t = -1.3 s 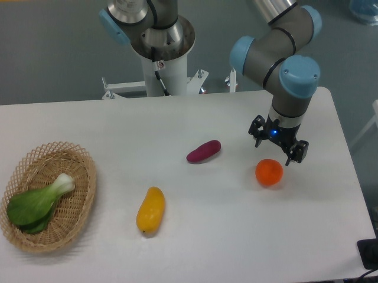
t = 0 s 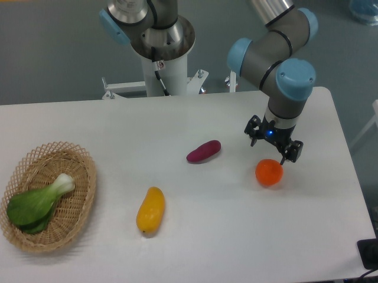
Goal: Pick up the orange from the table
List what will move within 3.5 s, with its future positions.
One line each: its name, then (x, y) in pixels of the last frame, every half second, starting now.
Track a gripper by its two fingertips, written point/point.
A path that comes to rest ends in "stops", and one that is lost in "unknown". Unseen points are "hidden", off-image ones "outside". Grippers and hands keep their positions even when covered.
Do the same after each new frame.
orange: (269, 172) (269, 172) (269, 172) (269, 172) (268, 172) (266, 171) (275, 170) (285, 172)
gripper: (282, 161)/(254, 144) (277, 161)/(251, 144) (275, 169)/(250, 152) (284, 171)/(258, 155) (283, 177)/(257, 161) (278, 175)/(258, 163) (284, 174)/(266, 164) (299, 177)/(278, 165)

